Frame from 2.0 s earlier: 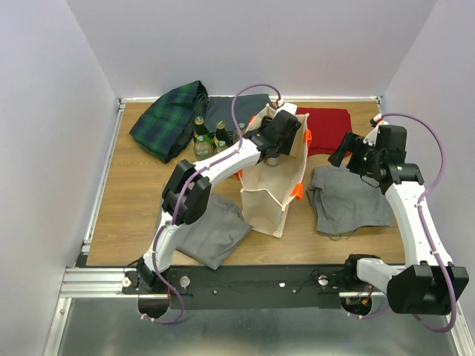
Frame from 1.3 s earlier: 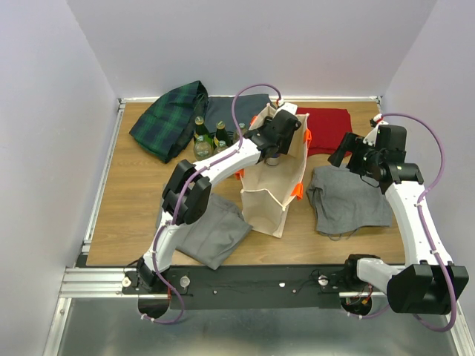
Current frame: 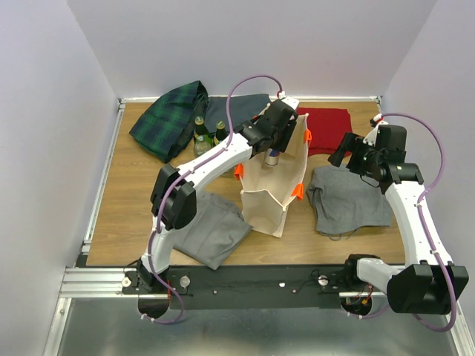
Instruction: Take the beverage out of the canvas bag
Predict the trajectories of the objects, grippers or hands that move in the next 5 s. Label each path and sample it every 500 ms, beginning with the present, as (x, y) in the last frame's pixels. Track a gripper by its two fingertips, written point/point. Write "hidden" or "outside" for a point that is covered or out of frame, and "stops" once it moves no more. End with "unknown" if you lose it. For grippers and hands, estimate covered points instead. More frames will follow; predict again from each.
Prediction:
blue and silver drink can: (274, 153) (273, 162) (273, 165) (273, 165) (273, 165) (273, 165) (273, 163) (275, 158) (276, 154) (277, 149) (276, 145)
robot's left gripper: (269, 137)/(283, 143) (267, 148)/(280, 154) (268, 151)/(281, 157) (267, 151)/(282, 157) (267, 151)/(282, 158) (269, 151)/(282, 156) (269, 150)/(282, 156) (272, 142)/(285, 149) (273, 138)/(286, 145) (275, 132)/(289, 140) (271, 127)/(286, 135)

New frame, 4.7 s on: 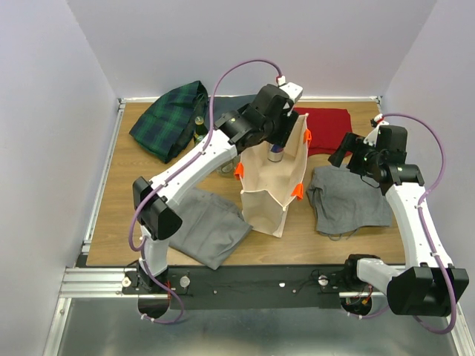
blue and silver drink can: (277, 148) (276, 144) (272, 138) (263, 129) (242, 129) (218, 130) (206, 146) (208, 158) (207, 166) (207, 164) (209, 170)
robot's left gripper: (273, 129)/(287, 137) (272, 125)/(286, 133) (267, 118)/(283, 126) (257, 109)/(273, 117) (231, 111)/(249, 119) (208, 110)/(228, 115) (196, 129)/(214, 133) (197, 146)/(214, 149) (196, 153)/(212, 154) (196, 151)/(212, 152) (197, 156)/(212, 158)

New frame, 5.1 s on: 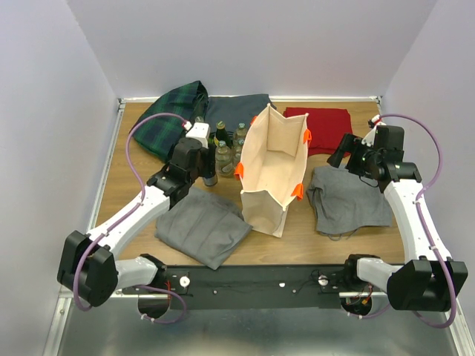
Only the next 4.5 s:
robot's left gripper: (199, 158)/(214, 160) (202, 155)/(216, 158) (201, 156)/(215, 159) (200, 156)/(215, 158) (198, 157)/(213, 158) (195, 155)/(214, 156) (191, 146)/(216, 148) (171, 121)/(197, 121) (146, 116)/(174, 113) (148, 123)/(175, 118)
robot's right gripper: (329, 160)/(352, 167) (329, 160)/(352, 167) (329, 160)/(351, 168) (328, 161)/(351, 168) (328, 160)/(351, 168) (328, 160)/(351, 167) (328, 160)/(351, 167) (333, 157)/(356, 165) (349, 140)/(372, 152) (348, 132)/(371, 143)

